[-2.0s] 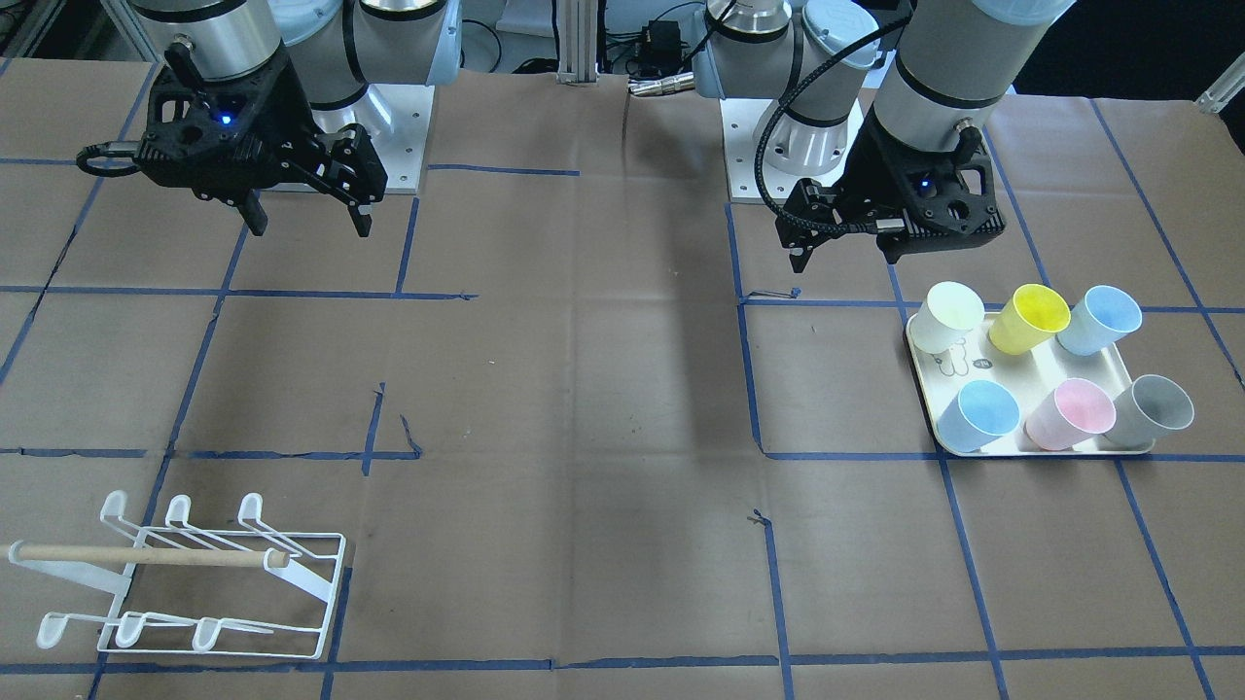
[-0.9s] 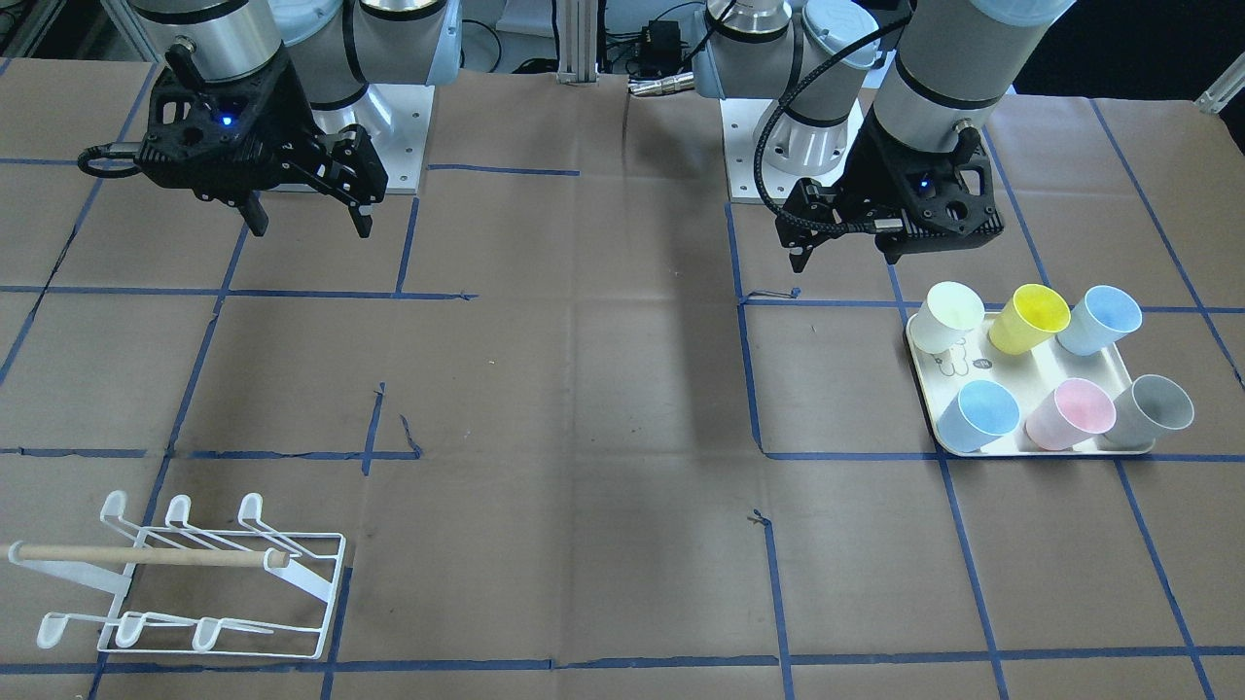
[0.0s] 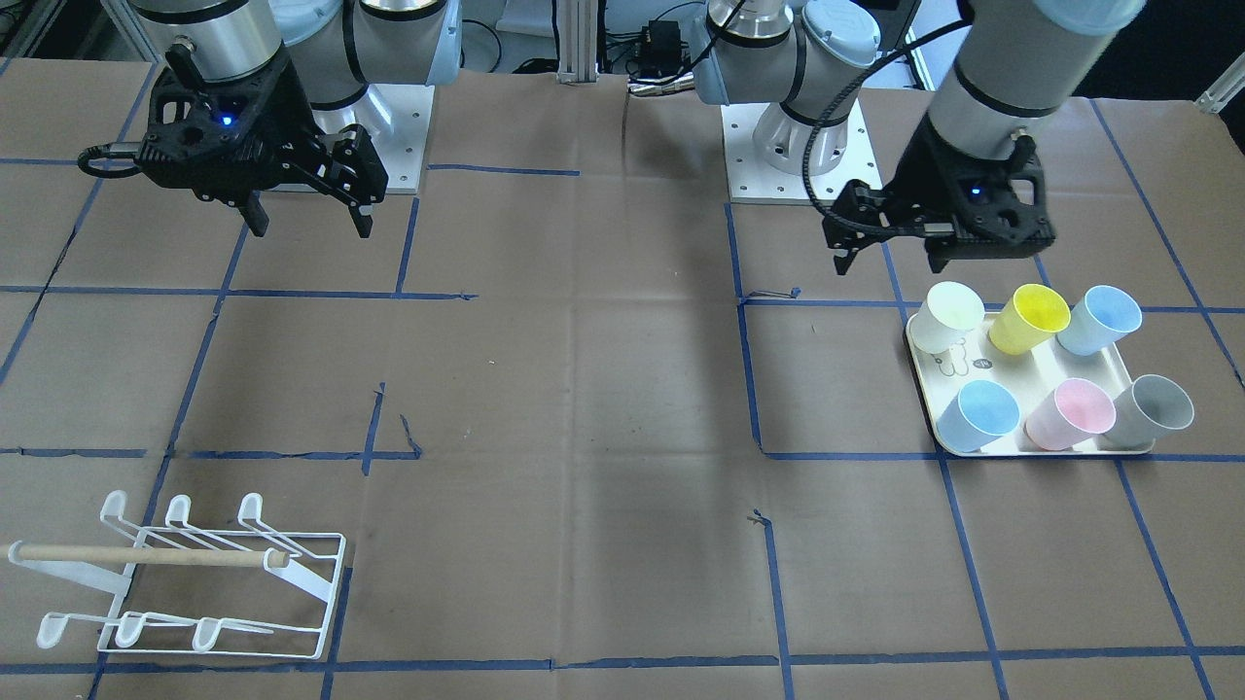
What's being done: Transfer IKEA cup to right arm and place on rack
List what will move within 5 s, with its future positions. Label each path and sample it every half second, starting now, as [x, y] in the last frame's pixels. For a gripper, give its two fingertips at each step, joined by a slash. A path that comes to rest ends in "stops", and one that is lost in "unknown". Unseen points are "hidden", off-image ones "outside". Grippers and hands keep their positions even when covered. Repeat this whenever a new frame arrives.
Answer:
light blue cup: [978, 414] [978, 414] [978, 414] [978, 414] [978, 414] [978, 414] [978, 414] [1009, 410] [1040, 406] [1002, 389] [913, 379]
robot's left gripper: [1007, 274]/[924, 275] [1091, 273]/[1010, 268] [1069, 324]/[992, 320] [1022, 373]/[951, 371] [999, 393]/[932, 389] [990, 399]/[924, 395] [986, 403]/[943, 401] [977, 410]/[975, 410] [1017, 396]/[1016, 396] [977, 360]/[975, 360] [836, 338]/[834, 338]
robot's right gripper: [365, 231]/[270, 229] [365, 231]/[271, 230] [365, 231]/[270, 230] [365, 231]/[271, 230] [366, 267]/[271, 267] [388, 310]/[295, 315] [423, 322]/[344, 329] [465, 302]/[398, 329] [469, 242]/[432, 290] [457, 219]/[445, 271] [455, 233]/[445, 280]

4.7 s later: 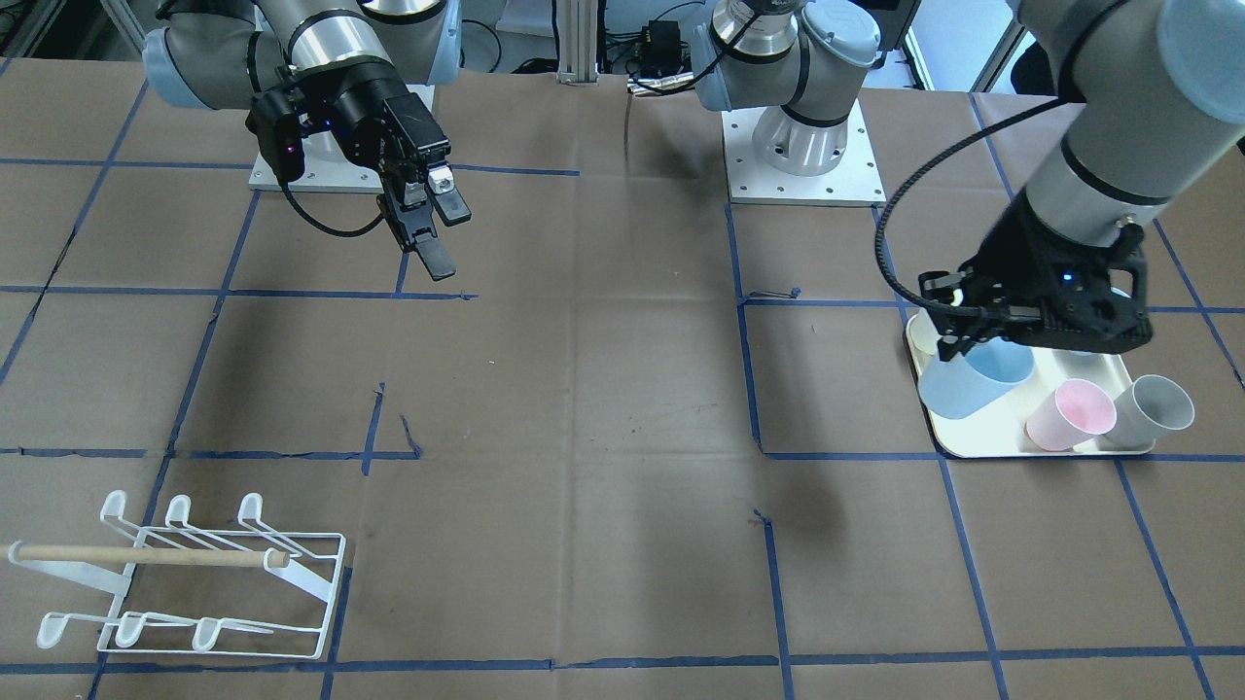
light blue cup: [975, 379] [867, 379] [759, 378] [660, 372] [611, 332] [586, 315] [560, 297] stops
robot's left gripper: [914, 349]/[912, 349] [796, 340]/[794, 339] [703, 340]/[701, 339] [651, 326]/[650, 324] [607, 292]/[605, 290] [562, 258]/[560, 256] [558, 256]/[557, 254] [558, 255]/[557, 254] [559, 255]/[557, 253] [559, 254]/[557, 252] [565, 257]/[552, 240]
robot's right gripper: [458, 229]/[447, 277] [449, 236]/[446, 280] [445, 242]/[459, 276] [476, 228]/[491, 261] [509, 235]/[522, 260] [519, 280]/[531, 298] [521, 292]/[532, 309] [538, 310]/[546, 324] [558, 312]/[562, 324] [562, 318]/[565, 328] [564, 323]/[566, 331]

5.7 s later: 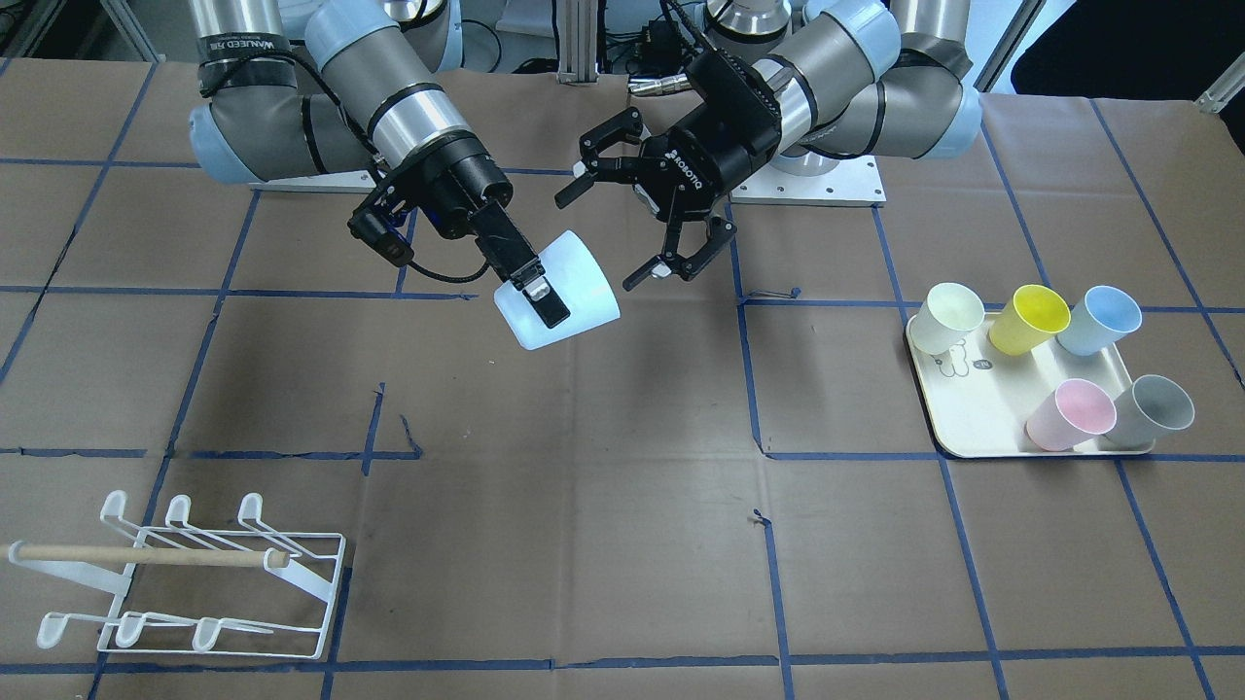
light blue cup: [556, 292] [481, 356] [406, 421] [291, 477] [222, 525] [199, 570] [176, 615] [175, 627] [190, 629] [210, 634] [223, 638]
robot's left gripper: [621, 285]/[560, 210] [730, 318]/[662, 246] [826, 396]/[745, 351] [870, 355]/[782, 345] [888, 242]/[800, 238] [916, 227]/[829, 226] [1002, 206]/[922, 207] [1035, 191]/[960, 192] [995, 243]/[927, 245] [967, 284]/[903, 286] [962, 310]/[900, 312]
robot's right gripper: [561, 324]/[564, 332] [530, 350]/[536, 359] [434, 441]/[422, 456] [325, 501]/[268, 512] [187, 613]/[106, 616] [167, 663]/[91, 661] [193, 661]/[123, 658] [203, 663]/[135, 660] [211, 661]/[133, 656] [218, 655]/[120, 649] [209, 625]/[101, 623]

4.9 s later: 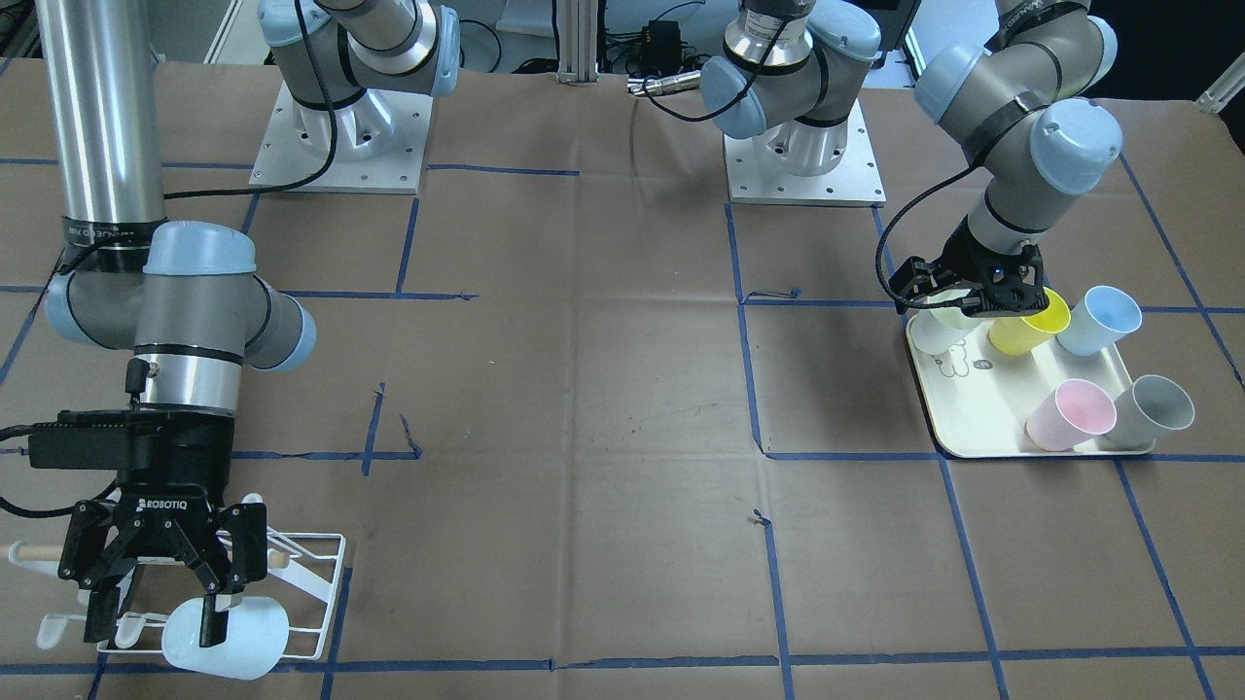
white cup: [947, 317] [947, 317] [964, 319] [984, 321] [1004, 323] [902, 319] [803, 334] [718, 349] [663, 346] [622, 343] [603, 337]
robot's left gripper: [963, 306]/[901, 308] [959, 312]/[899, 313] [934, 316]/[928, 316] [953, 315]/[951, 315] [977, 302]/[975, 302] [902, 283]/[900, 282] [788, 287]/[786, 286] [711, 311]/[710, 309] [654, 296]/[652, 294] [607, 307]/[606, 305] [600, 293]/[599, 291]
robot's right gripper: [208, 642]/[105, 638] [244, 542]/[130, 551] [340, 370]/[246, 403] [457, 268]/[416, 327] [460, 231]/[464, 287] [458, 232]/[468, 285] [458, 236]/[468, 289] [455, 241]/[465, 293] [456, 241]/[466, 292] [463, 254]/[472, 300] [489, 257]/[494, 297]

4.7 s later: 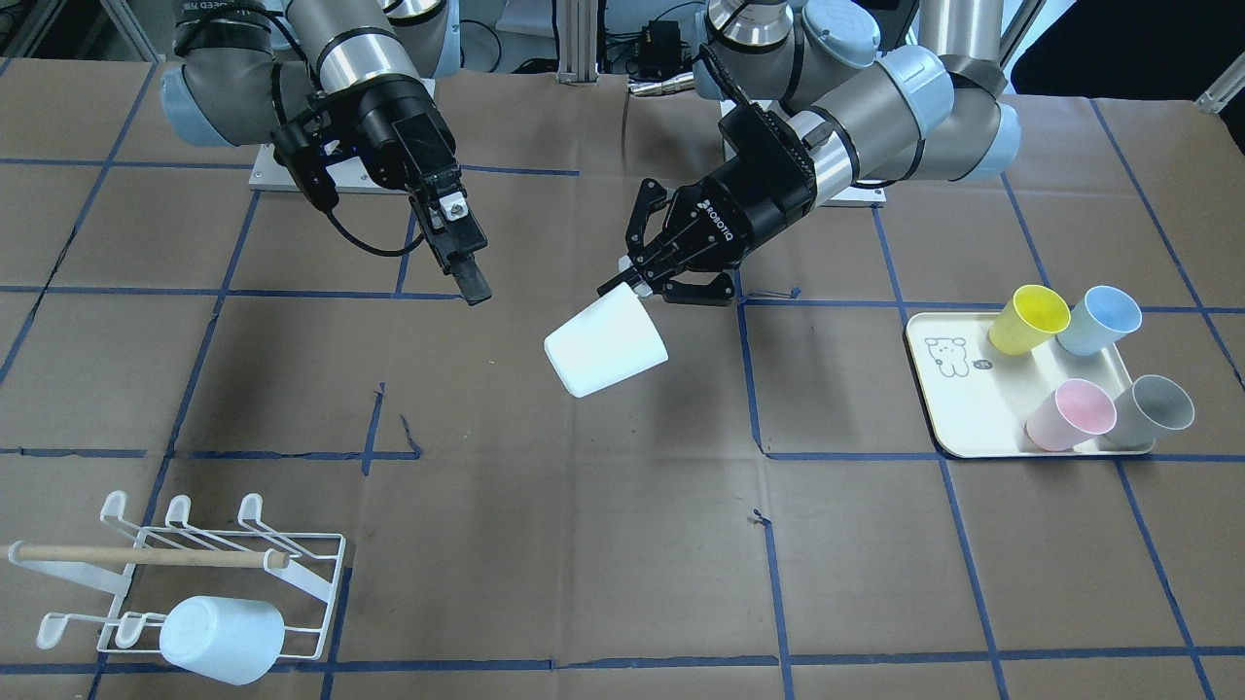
white cup: [605, 342] [602, 333] [599, 327] [595, 325] [591, 323] [591, 323] [592, 322] [592, 321] [593, 319] [513, 374] [353, 479]
robot's left gripper: [603, 301]/[601, 299] [599, 290]/[597, 288] [595, 287]/[594, 285] [590, 285]/[588, 283] [590, 285]/[588, 283] [590, 284]/[588, 283] [590, 282]/[588, 280] [591, 282]/[588, 279] [624, 307]/[578, 240] [687, 328]/[625, 250] [783, 389]/[706, 322]
robot's right gripper: [473, 253]/[480, 298] [501, 270]/[504, 300] [518, 283]/[520, 295] [551, 311]/[552, 314] [561, 332]/[561, 332] [580, 339]/[576, 337] [584, 342]/[580, 340] [587, 346]/[583, 344] [586, 346]/[583, 345] [544, 386]/[545, 385] [383, 493]/[373, 501]

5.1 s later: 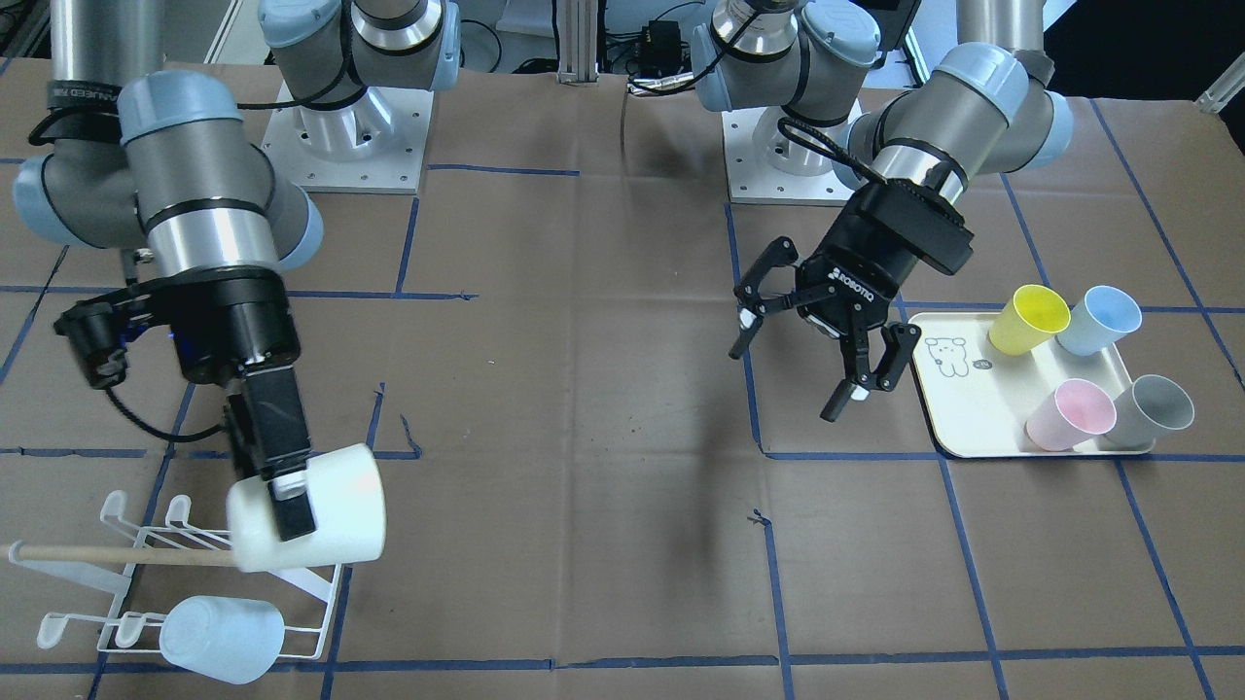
white cup: [307, 509] [154, 564] [88, 596] [37, 625] [32, 635] [61, 631] [81, 630] stops
robot's left gripper: [816, 415]/[733, 357] [901, 456]/[814, 434] [907, 392]/[821, 388] [902, 289]/[818, 290] [901, 269]/[817, 275] stops
robot's right gripper: [311, 526]/[296, 534] [106, 603]/[51, 606] outside outside [21, 672]/outside [54, 661]/outside [59, 647]/outside [25, 621]/outside [171, 546]/[46, 557] [262, 456]/[149, 469] [342, 343]/[237, 343]

